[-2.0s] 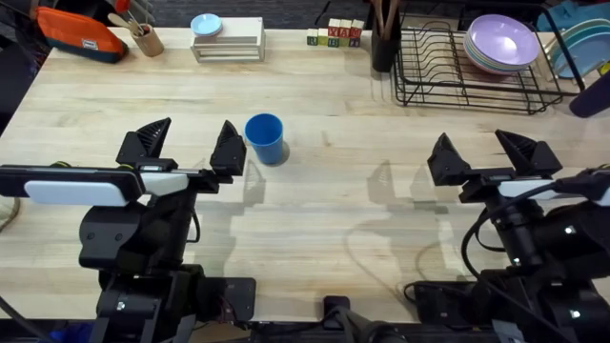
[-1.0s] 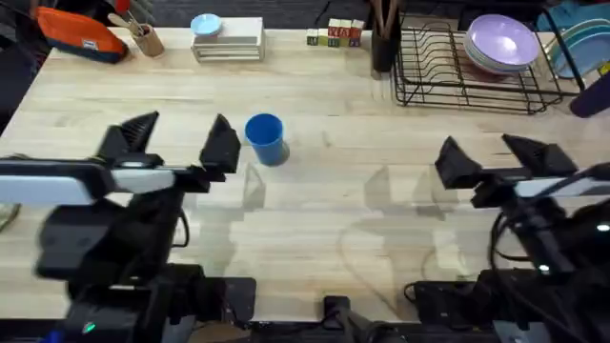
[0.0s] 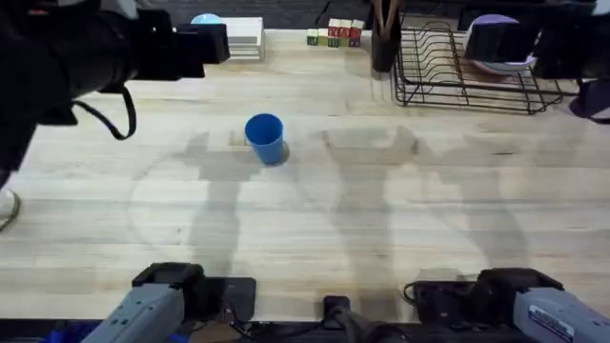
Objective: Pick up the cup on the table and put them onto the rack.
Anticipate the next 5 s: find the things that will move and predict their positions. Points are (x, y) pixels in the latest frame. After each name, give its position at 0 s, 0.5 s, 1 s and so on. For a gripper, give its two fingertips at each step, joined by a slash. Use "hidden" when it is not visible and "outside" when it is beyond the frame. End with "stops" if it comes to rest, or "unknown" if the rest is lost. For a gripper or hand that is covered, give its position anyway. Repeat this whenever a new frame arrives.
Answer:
blue plastic cup: (266, 138) (266, 138) (266, 138) (266, 138) (266, 138) (266, 138) (266, 138) (267, 139) (270, 139) (272, 140) (306, 103)
left gripper: (152, 42)/(224, 40) (152, 44)/(223, 43) (129, 57)/(198, 55) (125, 61)/(193, 59) stops
right gripper: (470, 44)/(533, 43) (461, 46)/(520, 45) (372, 54)/(419, 39) (311, 84)/(348, 64) (261, 120)/(289, 98) (259, 125)/(286, 106) (259, 133)/(284, 117) (264, 136)/(284, 123) (271, 134)/(285, 125) (277, 133)/(285, 127) (315, 95)/(322, 91)

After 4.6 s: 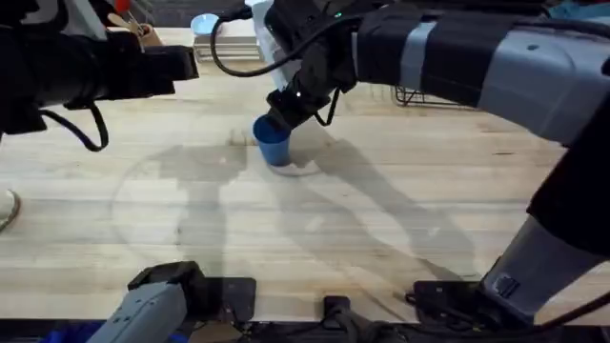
blue plastic cup: (273, 140) (314, 94) (356, 47) (397, 22) (429, 7) (442, 2) (432, 10) (421, 25) (417, 37) (418, 43) (419, 47)
right gripper: (278, 132)/(285, 128) (325, 86)/(332, 82) (371, 40)/(379, 36) (416, 14)/(423, 11) outside outside (439, 10)/(446, 8) (434, 21)/(440, 19) (429, 33)/(435, 31) (429, 39)/(436, 37) (431, 42)/(438, 41)

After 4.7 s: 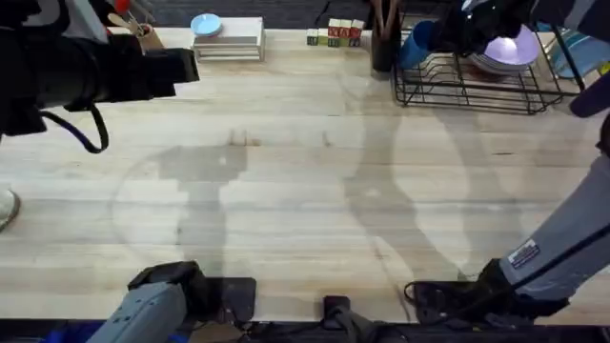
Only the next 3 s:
right gripper: (430, 41)/(437, 39) (432, 44)/(438, 42) (434, 46)/(440, 45) (436, 49)/(442, 49) (432, 47)/(455, 50) (435, 44)/(457, 50) (467, 35)/(494, 35)

